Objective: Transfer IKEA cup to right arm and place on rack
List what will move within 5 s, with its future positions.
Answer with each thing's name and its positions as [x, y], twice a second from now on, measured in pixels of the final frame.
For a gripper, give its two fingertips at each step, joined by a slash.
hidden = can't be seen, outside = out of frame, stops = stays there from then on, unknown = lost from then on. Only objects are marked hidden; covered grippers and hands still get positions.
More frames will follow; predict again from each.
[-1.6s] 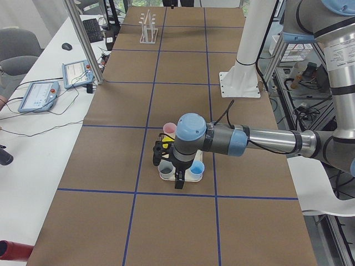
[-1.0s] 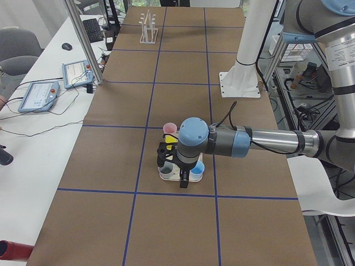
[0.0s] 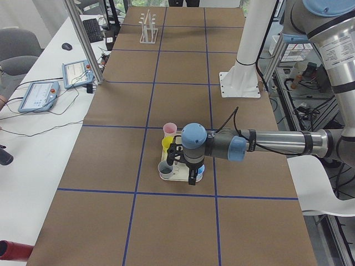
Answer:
light blue cup: [196, 170] [196, 170] [196, 170] [196, 170] [196, 168] [194, 158] [178, 136] [154, 104] [151, 77] [156, 56] [160, 43]
robot's left gripper: [193, 181]/[196, 163] [196, 185]/[198, 167] [193, 184]/[195, 167] [195, 184]/[197, 169] [197, 177]/[197, 175] [196, 165]/[196, 164] [182, 147]/[182, 147] [160, 106]/[160, 106] [155, 75]/[155, 74] [160, 58]/[160, 57] [165, 48]/[165, 48]
robot's right gripper: [178, 7]/[176, 3] [178, 9]/[176, 5] [178, 10]/[176, 6] [178, 10]/[176, 6] [178, 10]/[176, 6] [176, 9]/[174, 6] [171, 14]/[169, 10] [165, 20]/[165, 18] [163, 23]/[165, 24] [164, 24]/[167, 28] [166, 24]/[171, 31]

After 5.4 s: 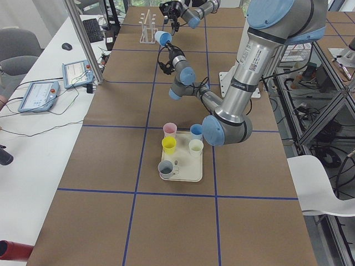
light blue cup: [163, 38] [165, 36] [168, 35] [170, 33] [172, 33] [162, 29] [153, 25] [150, 21] [151, 18] [153, 17] [154, 17]
robot's left gripper: [168, 43]/[168, 42] [171, 39]/[171, 39] [174, 39]/[174, 38] [175, 37]/[175, 37] [176, 36]/[174, 35] [175, 40]/[167, 31] [167, 51]/[162, 39] [161, 69]/[159, 55] [159, 76]/[158, 62] stops
robot's right gripper: [166, 24]/[172, 35] [165, 26]/[172, 37] [165, 26]/[172, 38] [165, 27]/[172, 38] [167, 29]/[173, 38] [163, 23]/[168, 31] [148, 18]/[152, 25] [147, 19]/[150, 21] [151, 15]/[152, 14] [154, 14]/[155, 12] [154, 16]/[155, 14]

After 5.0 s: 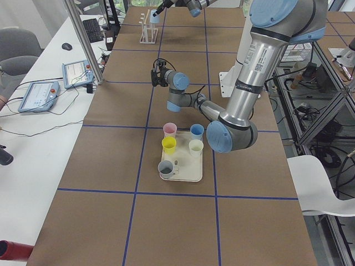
light blue cup: [154, 17] [154, 21] [153, 24] stops
robot's left gripper: [159, 79]/[158, 65] [159, 79]/[158, 65] [152, 80]/[151, 66] [136, 99]/[135, 83] [142, 129]/[143, 112] [143, 150]/[146, 133] [136, 172]/[142, 155] [153, 186]/[157, 169] [164, 182]/[168, 165] [166, 182]/[169, 167] [165, 179]/[167, 173]
robot's right gripper: [154, 16]/[155, 14] [154, 19]/[155, 16] [154, 22]/[155, 19] [153, 22]/[155, 19] [154, 23]/[155, 20] [157, 28]/[157, 26] [157, 30]/[158, 28] [158, 31]/[159, 29] stops

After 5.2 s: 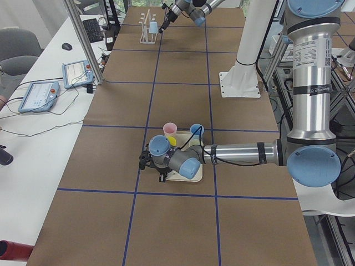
grey cup: [166, 169] [161, 148] [156, 126] [156, 95] [158, 59] [161, 40] [165, 31] [168, 29] [170, 28] stops
robot's left gripper: [166, 177]/[166, 173] [165, 162]/[165, 161] [157, 136]/[157, 135] [154, 92]/[154, 91] [159, 62]/[159, 62] [163, 43]/[163, 43] [167, 37]/[167, 36] [171, 34]/[171, 34] [174, 34]/[174, 34] stops
robot's right gripper: [160, 33]/[160, 31] [160, 34]/[160, 32] [162, 36]/[161, 35] [166, 36]/[166, 38] [166, 30]/[167, 37] [167, 22]/[170, 32] [166, 17]/[172, 29] [164, 19]/[170, 32] [164, 20]/[170, 33] [165, 22]/[171, 33] [165, 24]/[170, 32]

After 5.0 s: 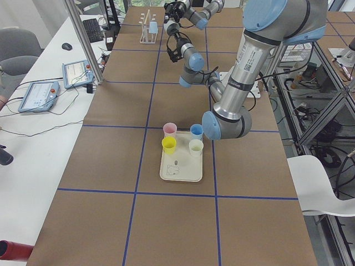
grey cup: [171, 28] [165, 24] [160, 21] [157, 17] [154, 14] [153, 12] [153, 14] [153, 17] [153, 19] [154, 22] [154, 22]
robot's left gripper: [175, 36]/[173, 31] [175, 49]/[170, 36] [165, 59]/[162, 46] [151, 73]/[149, 58] [147, 81]/[145, 65] [147, 81]/[146, 66] [147, 81]/[146, 65] [147, 80]/[146, 65] [147, 80]/[146, 65] [148, 83]/[146, 68] [144, 104]/[145, 88]
robot's right gripper: [165, 23]/[170, 32] [160, 21]/[164, 28] [156, 17]/[158, 20] [156, 12]/[157, 11] [152, 8]/[153, 5] [150, 12]/[151, 7] [151, 14]/[152, 10] [151, 16]/[152, 12] [151, 19]/[152, 15] stops

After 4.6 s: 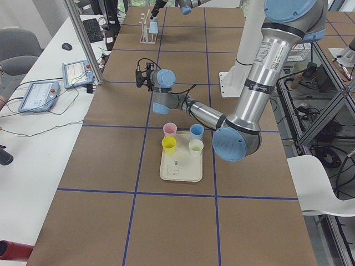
yellow cup: [169, 145] [169, 145] [169, 145] [169, 145] [169, 145] [169, 145] [169, 145] hidden hidden [161, 37] [162, 34]
robot's left gripper: [148, 85]/[147, 70] [143, 108]/[144, 92] [143, 131]/[148, 116] [154, 148]/[159, 134] [163, 155]/[168, 141] [168, 155]/[171, 144] [171, 150]/[171, 150] [160, 137]/[160, 136] [153, 94]/[153, 93] [162, 56]/[162, 56] [166, 38]/[166, 37]
robot's right gripper: [152, 19]/[153, 14] [153, 20]/[155, 16] [159, 25]/[160, 22] [161, 28]/[162, 25] [161, 28]/[162, 26] [162, 29]/[163, 26] [162, 29]/[163, 26] [162, 29]/[163, 26] [164, 32]/[166, 31] [167, 30]/[170, 34] [170, 22]/[175, 32]

